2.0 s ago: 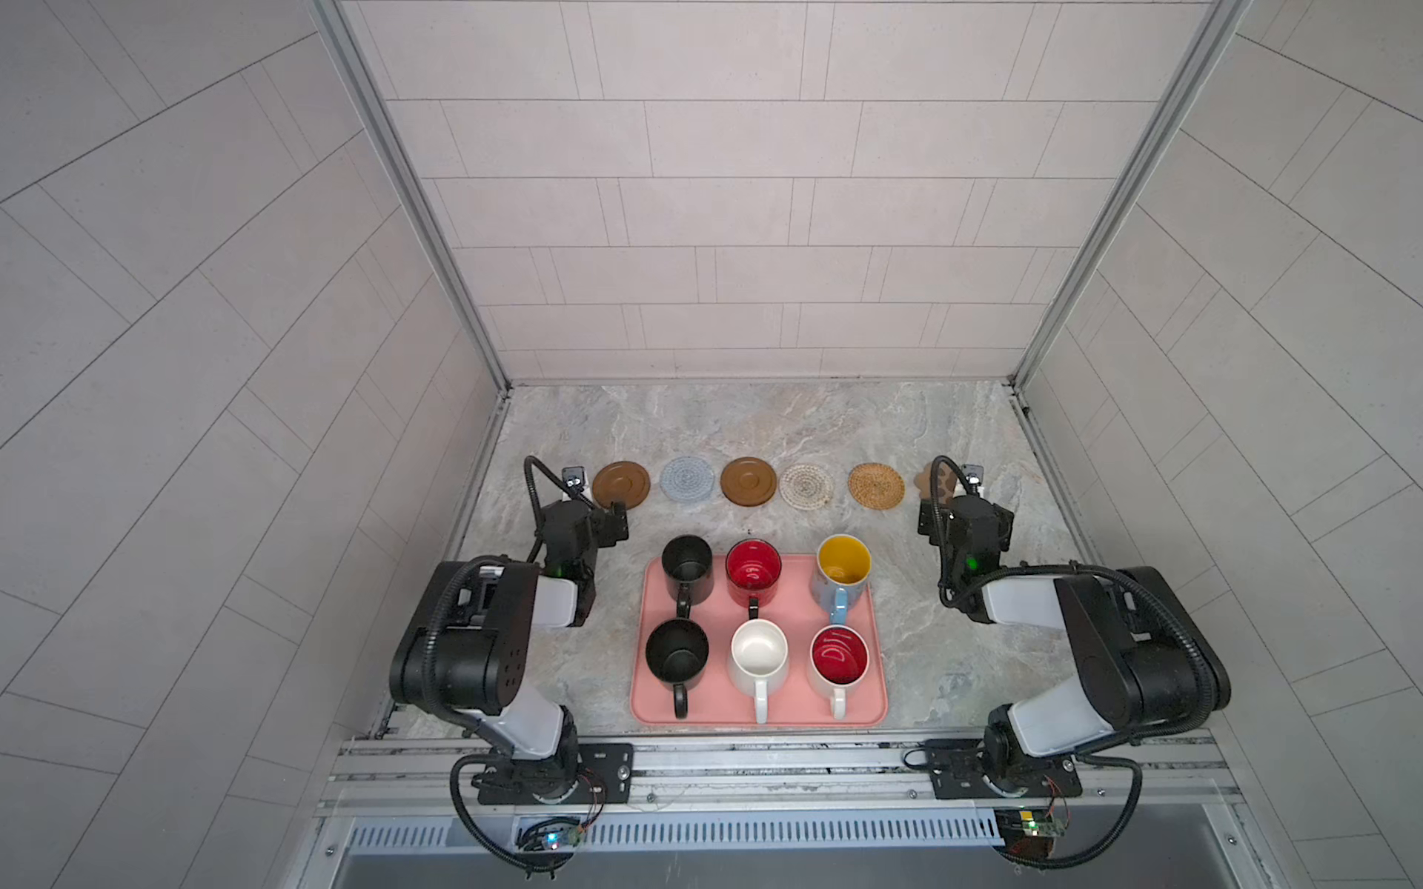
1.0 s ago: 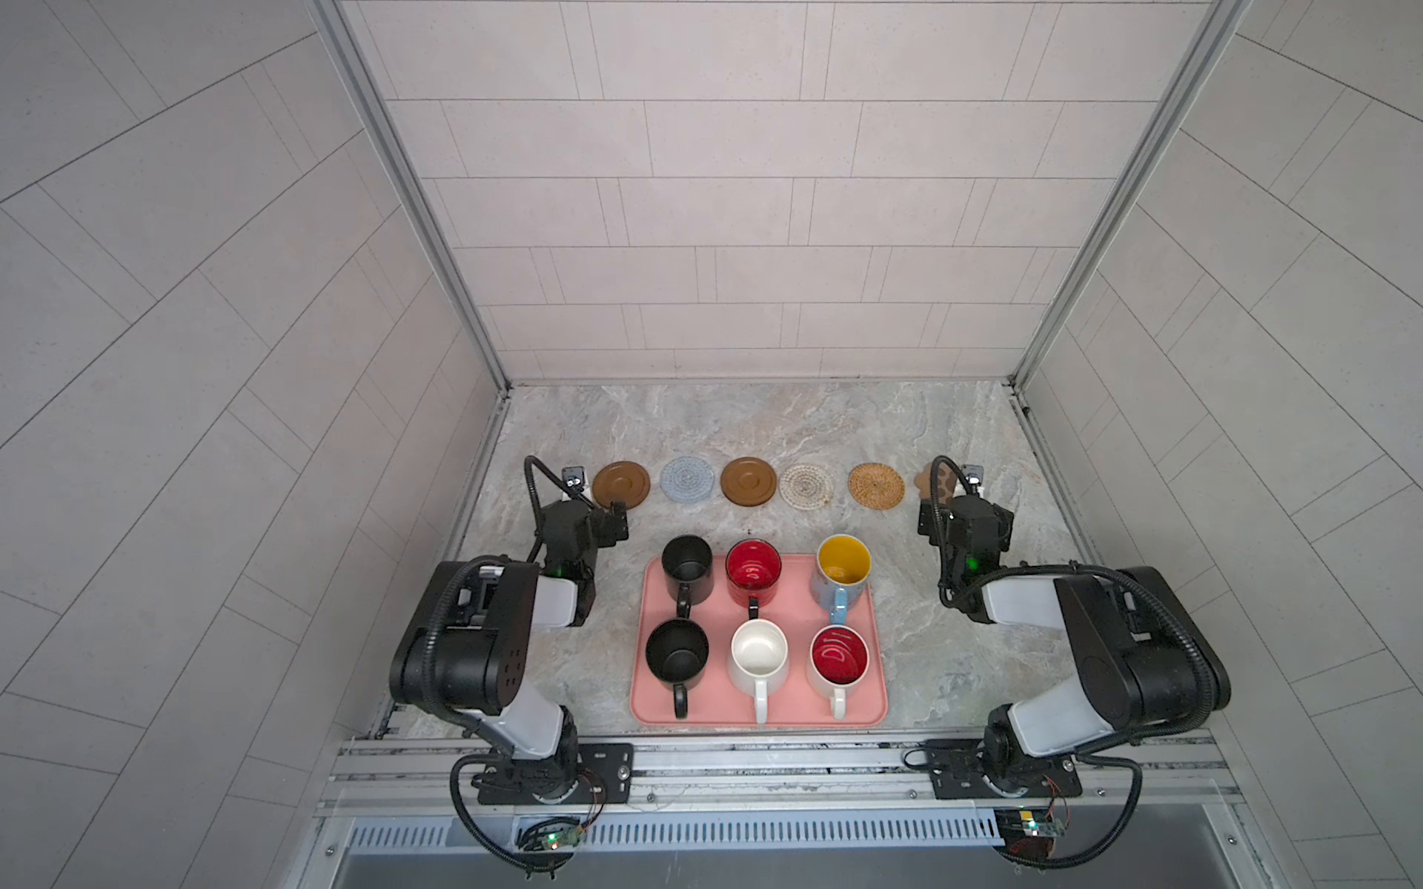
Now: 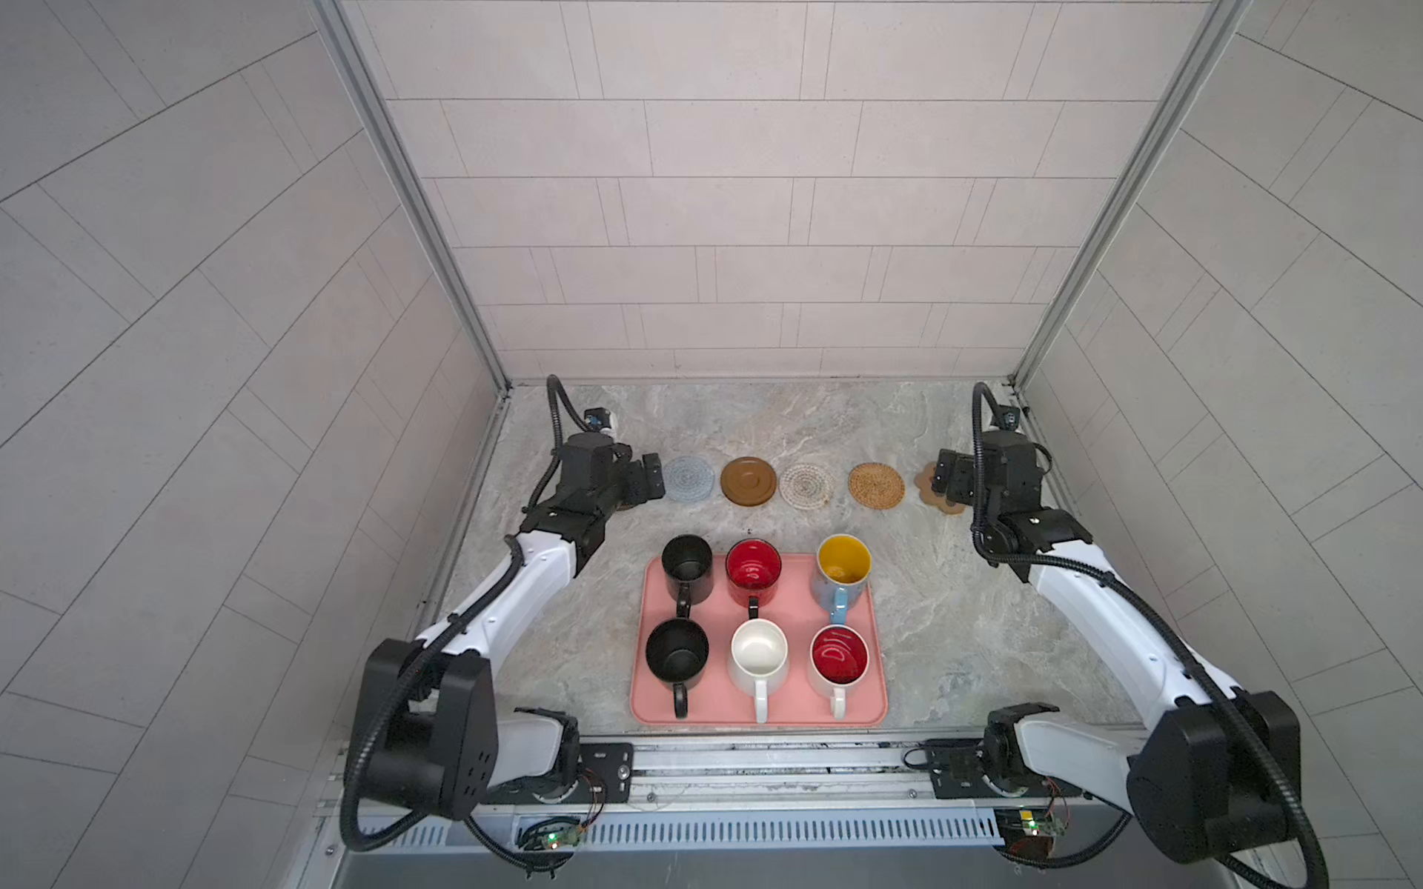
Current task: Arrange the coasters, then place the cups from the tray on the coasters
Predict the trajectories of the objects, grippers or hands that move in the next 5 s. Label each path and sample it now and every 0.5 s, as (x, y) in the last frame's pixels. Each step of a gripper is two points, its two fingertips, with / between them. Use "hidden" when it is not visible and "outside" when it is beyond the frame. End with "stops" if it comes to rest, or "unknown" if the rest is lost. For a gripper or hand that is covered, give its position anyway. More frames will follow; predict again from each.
pale blue round coaster: (689, 478) (689, 478) (689, 473) (687, 462) (690, 445) (691, 440) (691, 440) (691, 440) (691, 440) hidden (691, 440)
left gripper: (656, 460)/(660, 493) (711, 444)/(716, 476) (721, 451)/(723, 479) (728, 438)/(730, 465) (734, 421)/(739, 448) (735, 416)/(740, 442) (731, 415)/(735, 442) (728, 412)/(733, 439) (727, 404)/(732, 431) (763, 425)/(767, 454) (789, 453)/(790, 481)
right gripper: (943, 456)/(936, 491) (932, 511)/(927, 545) (919, 528)/(919, 564) (909, 533)/(909, 568) (901, 535)/(901, 571) (903, 534)/(903, 572) (904, 534)/(906, 572) (909, 527)/(910, 565) stops

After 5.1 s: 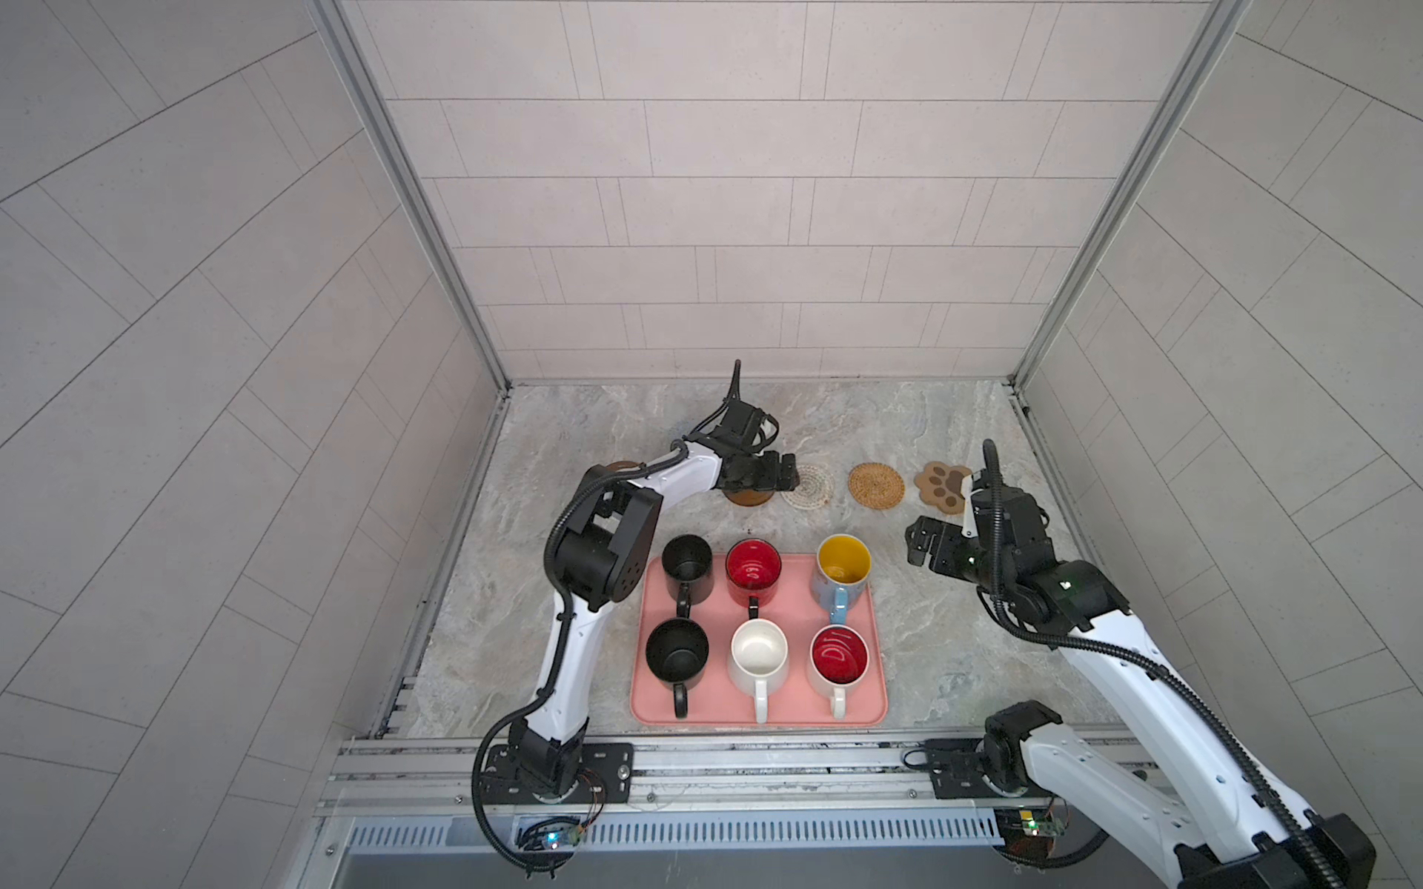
brown wooden round coaster: (749, 480) (753, 471) (756, 461) (758, 454) (757, 449) stops
left gripper: (794, 458)/(794, 487) (796, 447)/(796, 475) (799, 436)/(799, 463) (800, 427)/(800, 454) (797, 423)/(797, 449) (795, 418)/(795, 445) (792, 408)/(792, 436) (786, 390)/(788, 421) (767, 409)/(769, 442) (749, 427)/(749, 465) (740, 435)/(741, 473)
right gripper: (912, 525)/(912, 562) (916, 530)/(916, 568) (920, 536)/(920, 574) (923, 540)/(923, 578) (924, 539)/(924, 578) (924, 538)/(924, 578) (923, 531)/(923, 571) (919, 515)/(919, 553) (885, 462)/(881, 498) (826, 438)/(819, 468) (791, 444)/(783, 472)

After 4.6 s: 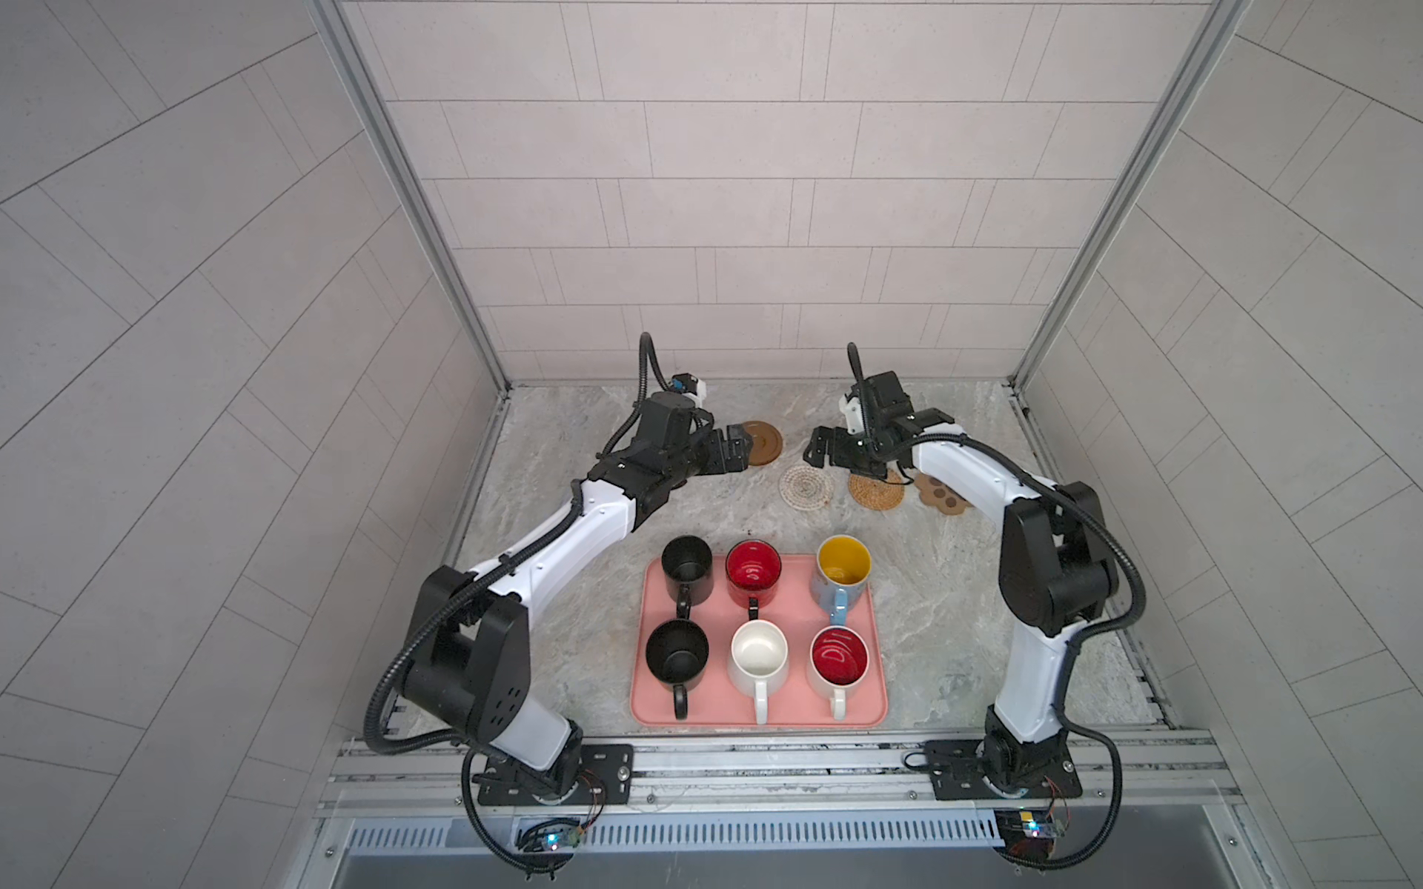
cream woven round coaster: (807, 485) (807, 485) (809, 478) (812, 467) (815, 456) stops
left gripper: (745, 431)/(745, 469) (738, 436)/(740, 474) (735, 439)/(737, 477) (732, 440)/(736, 479) (730, 442)/(734, 482) (728, 443)/(733, 483) stops
right gripper: (814, 433)/(807, 462) (785, 446)/(777, 475) (777, 444)/(769, 472) (781, 432)/(775, 460) (786, 420)/(781, 447) (789, 416)/(784, 442) (792, 413)/(785, 440) (792, 412)/(785, 440) (792, 411)/(785, 440) (815, 409)/(807, 438) (832, 434)/(825, 466)

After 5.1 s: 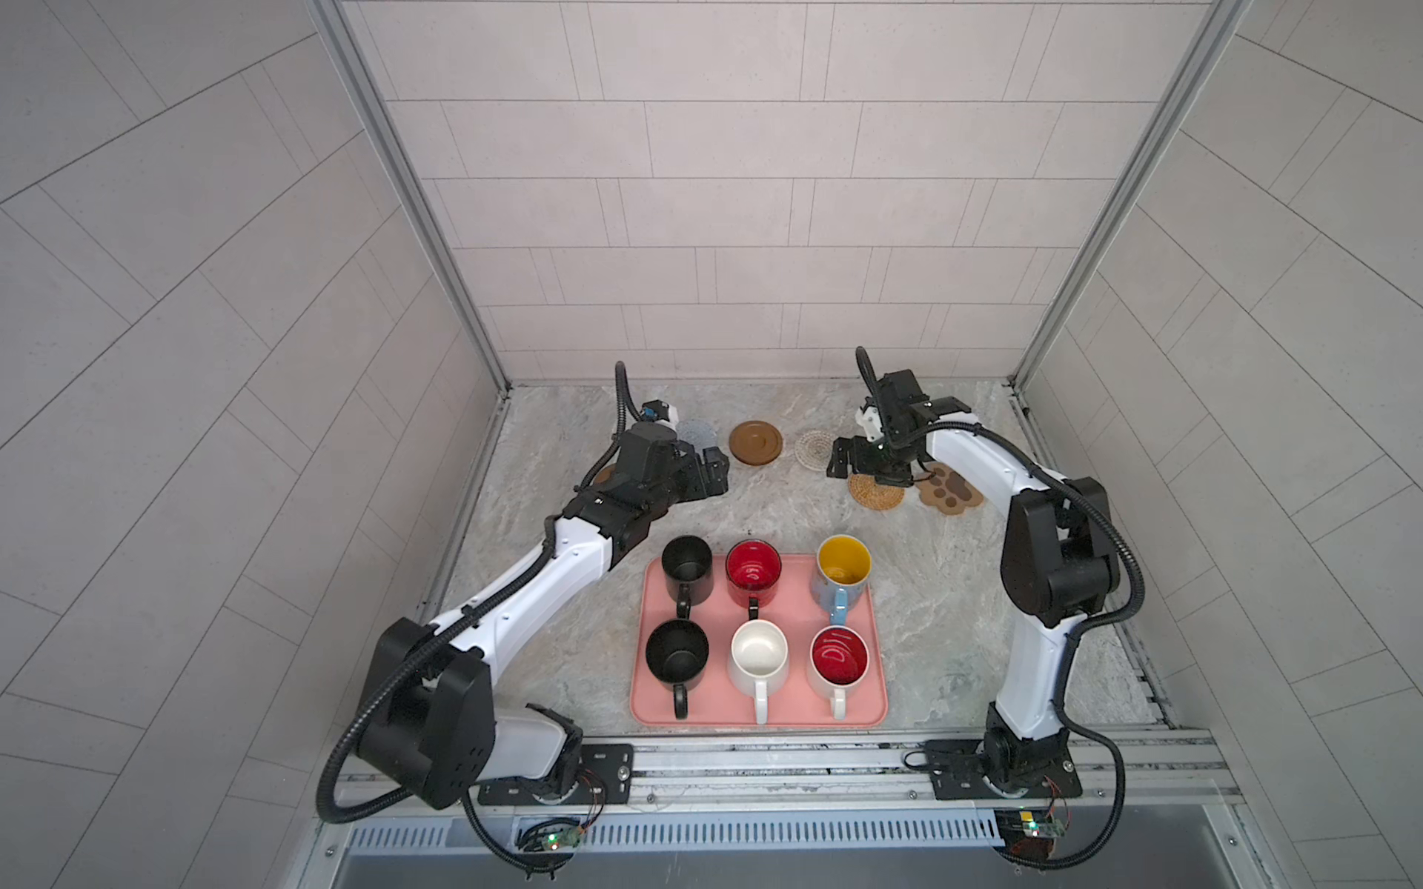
brown wooden round coaster: (620, 485) (620, 485) (620, 485) (620, 485) (620, 485) (620, 485) (620, 485) (620, 485) (620, 487) (630, 491) (648, 494)
left gripper: (720, 451)/(725, 491) (719, 454)/(723, 494) (717, 456)/(722, 496) (716, 458)/(720, 498) (715, 458)/(719, 498) (681, 448)/(690, 485) (658, 441)/(667, 472) (658, 441)/(665, 470) (663, 443)/(668, 472) (675, 448)/(679, 476) (694, 453)/(699, 482)
right gripper: (836, 442)/(829, 476) (837, 443)/(830, 476) (838, 444)/(831, 476) (838, 444)/(832, 476) (838, 444)/(832, 476) (842, 446)/(833, 477) (859, 458)/(853, 492) (884, 480)/(881, 517) (900, 496)/(899, 534) stops

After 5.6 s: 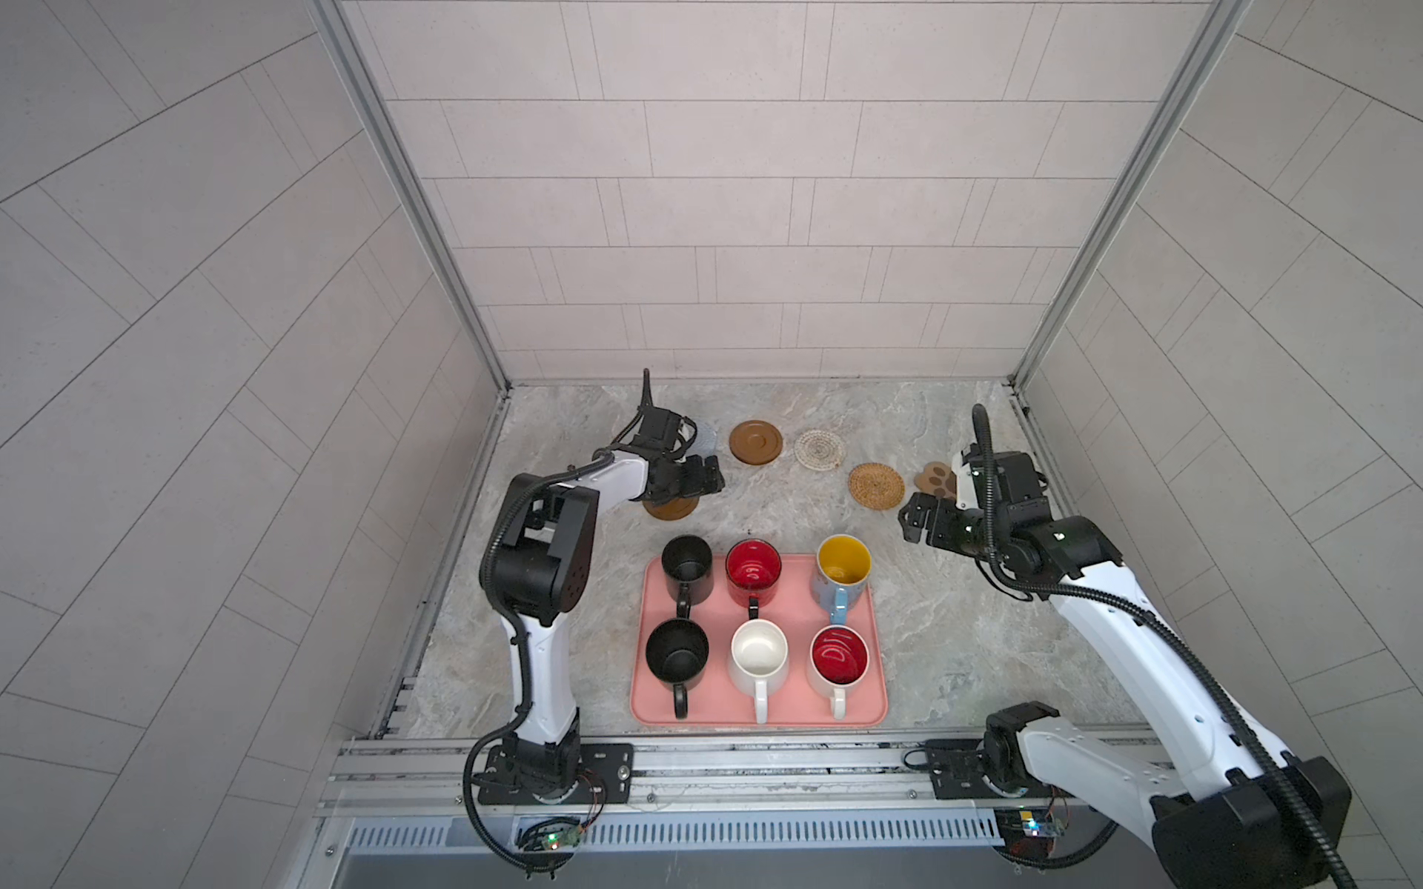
right gripper: (907, 500)/(905, 538) (903, 498)/(900, 536) (903, 498)/(900, 536) (904, 498)/(902, 536) (909, 496)/(906, 534) (911, 492)/(907, 532) (899, 488)/(896, 526) (866, 457)/(860, 491) (848, 442)/(841, 473) stops

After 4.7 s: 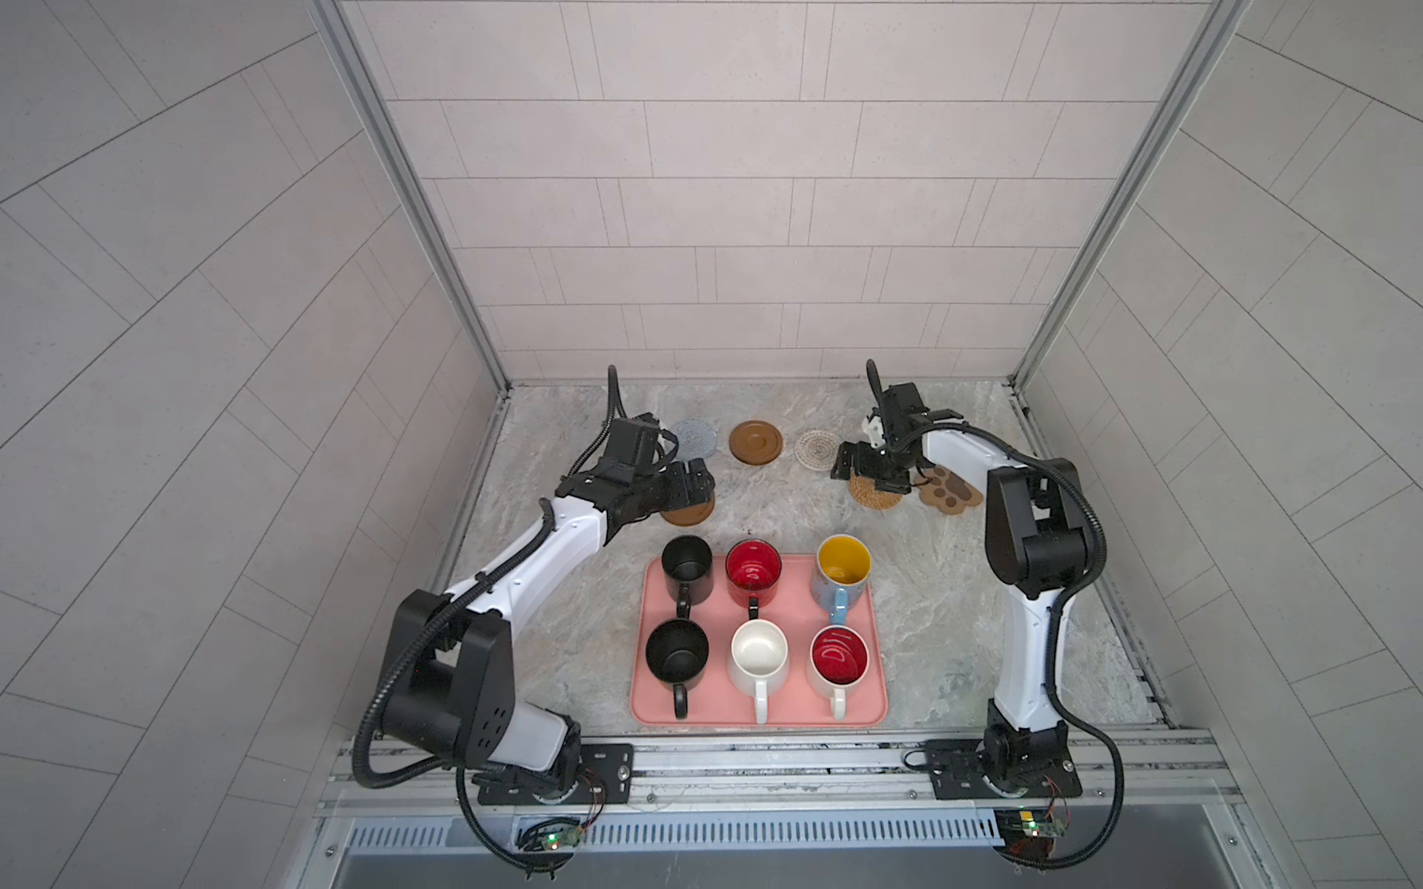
tan rattan round coaster: (876, 485) (876, 485) (875, 487) (870, 502) (836, 508) (801, 504) (773, 498) (768, 498) (756, 500) stops
right gripper: (840, 447)/(834, 476) (840, 442)/(832, 471) (840, 447)/(833, 475) (835, 462)/(826, 490) (803, 466)/(794, 497) (770, 461)/(761, 491) (744, 455)/(736, 486) (740, 454)/(731, 485) (729, 458)/(718, 489) stops

